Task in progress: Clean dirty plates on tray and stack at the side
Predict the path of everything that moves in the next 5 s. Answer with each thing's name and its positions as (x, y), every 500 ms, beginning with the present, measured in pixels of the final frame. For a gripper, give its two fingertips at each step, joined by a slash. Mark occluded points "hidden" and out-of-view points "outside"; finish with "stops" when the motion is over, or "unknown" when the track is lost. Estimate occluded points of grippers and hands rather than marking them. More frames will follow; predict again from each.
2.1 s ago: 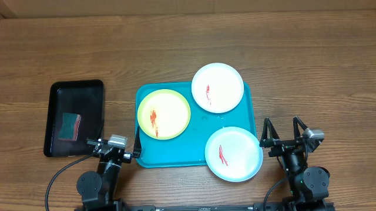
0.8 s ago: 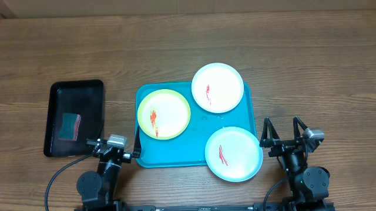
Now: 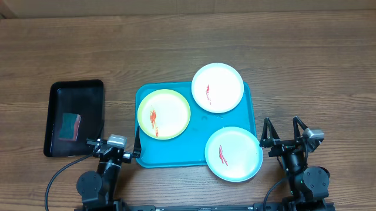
robot's left gripper: (105, 120)/(137, 127) (105, 120)/(137, 127) (105, 120)/(137, 126) (93, 119)/(130, 125) (83, 94)/(122, 101) (84, 79)/(122, 85) (72, 92)/(107, 83) (63, 96)/(98, 86) (63, 99)/(97, 89) (63, 104)/(94, 94) (68, 117)/(92, 110)
robot's right gripper: (266, 120)/(294, 119) (268, 119)/(296, 119) (268, 119)/(296, 118) (271, 116)/(302, 113) (269, 104)/(301, 99) (243, 98)/(268, 93) (220, 92)/(238, 93) (189, 103)/(205, 103) (188, 109)/(198, 109) (192, 113)/(194, 113) (193, 113)/(193, 113)

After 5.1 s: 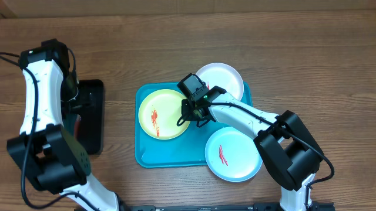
green and pink sponge: (70, 127) (70, 127) (70, 127) (70, 127) hidden hidden hidden hidden (81, 125) stops
black tray: (75, 118) (75, 118) (75, 118) (75, 118) (75, 118) (76, 118) (81, 116) (86, 115) stops
robot's left gripper: (68, 118)/(91, 112) (58, 135)/(74, 127) (56, 143)/(75, 129) (66, 115)/(88, 106) (92, 117)/(106, 114) (101, 118)/(109, 116) (114, 112)/(122, 110) (108, 106)/(116, 104) (78, 120)/(85, 117) (69, 124)/(80, 119) (72, 117)/(83, 115)

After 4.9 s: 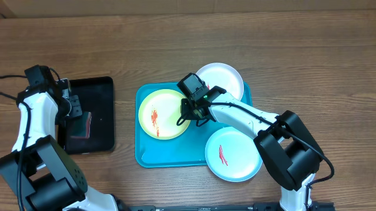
yellow-green plate: (165, 114) (165, 114) (165, 114) (163, 116) (165, 117) (165, 116) (165, 118) (165, 120) stops
green and pink sponge: (81, 125) (80, 126) (81, 113) (97, 98) (132, 101) (150, 118) (150, 121) (149, 124) (150, 126) (153, 127) (161, 125)
robot's left gripper: (70, 116)/(80, 114) (82, 124)/(85, 123) (82, 108)/(82, 108) (98, 92)/(99, 92) (140, 97)/(140, 97) (147, 118)/(148, 118) (167, 121)/(168, 121) (152, 109)/(152, 109) (165, 126)/(166, 126) (162, 106)/(162, 106) (168, 125)/(168, 125)

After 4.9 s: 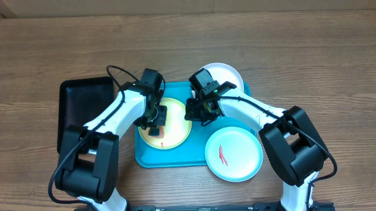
yellow-green plate: (165, 123) (164, 119) (164, 119) (165, 119) (166, 122) (166, 120) (165, 117) (168, 115) (171, 112) (169, 106) (167, 100)
green and pink sponge: (156, 128) (162, 119) (159, 117) (173, 118) (164, 128) (151, 117) (137, 101) (127, 90) (119, 82) stops
robot's left gripper: (159, 125)/(159, 125) (158, 105)/(159, 105) (155, 130)/(155, 130) (169, 101)/(169, 101) (156, 124)/(156, 124) (177, 106)/(177, 106) (139, 99)/(140, 99) (124, 78)/(124, 78) (120, 73)/(120, 73) stops
robot's right gripper: (192, 117)/(192, 117) (192, 116)/(192, 116) (191, 116)/(192, 116) (192, 116)/(193, 116) (192, 116)/(193, 116) (192, 115)/(193, 115) (193, 116)/(193, 116) (196, 118)/(196, 118) (200, 111)/(200, 111) (201, 102)/(201, 102) (193, 102)/(193, 102)

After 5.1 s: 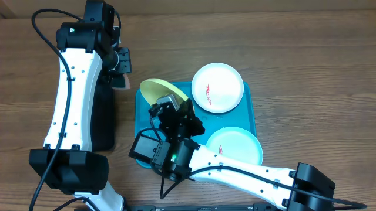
yellow-green plate: (167, 98) (167, 104) (164, 130) (164, 129) (165, 128) (165, 128) (162, 126) (161, 121) (161, 118) (162, 115) (162, 114)
green and pink sponge: (120, 80) (120, 80) (120, 80) (121, 79) (122, 79) (123, 77) (123, 77) (130, 88) (140, 106) (149, 119) (152, 115)
robot's left gripper: (120, 72)/(121, 72) (121, 72)/(121, 72) (121, 72)/(121, 72) (122, 71)/(122, 71) (122, 71)/(123, 71) (123, 69)/(123, 69) (123, 69)/(123, 69) (133, 85)/(133, 85) (150, 112)/(151, 112) (142, 108)/(143, 108) (152, 115)/(152, 115)
robot's right gripper: (193, 101)/(193, 101) (195, 104)/(195, 104) (187, 128)/(196, 129) (172, 119)/(184, 113) (174, 116)/(184, 110) (173, 109)/(183, 102) (184, 112)/(185, 111) (189, 117)/(189, 117) stops

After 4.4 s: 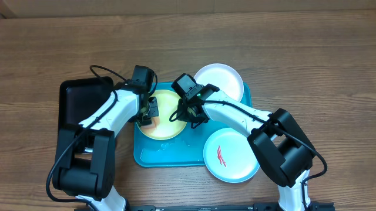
yellow-green plate: (162, 115) (162, 114) (162, 114) (162, 114) (161, 116) (161, 116) (161, 116) (164, 114) (171, 108) (171, 94) (177, 95)
green and pink sponge: (149, 120) (151, 116) (154, 112) (158, 115) (163, 123) (158, 113) (164, 111) (145, 76) (131, 80) (129, 83) (129, 83)
robot's left gripper: (144, 114)/(144, 114) (146, 110)/(146, 110) (164, 109)/(164, 109) (147, 118)/(147, 118) (170, 110)/(170, 110) (148, 118)/(148, 118) (169, 108)/(169, 108) (134, 61)/(134, 61) (128, 71)/(128, 71) (128, 76)/(129, 76) (129, 76)/(129, 76)
robot's right gripper: (190, 116)/(190, 116) (190, 116)/(190, 116) (191, 115)/(191, 115) (190, 116)/(190, 116) (190, 116)/(190, 116) (190, 116)/(190, 116) (189, 117)/(189, 117) (190, 122)/(190, 122) (204, 104)/(204, 104) (200, 97)/(200, 97) (204, 96)/(204, 96)

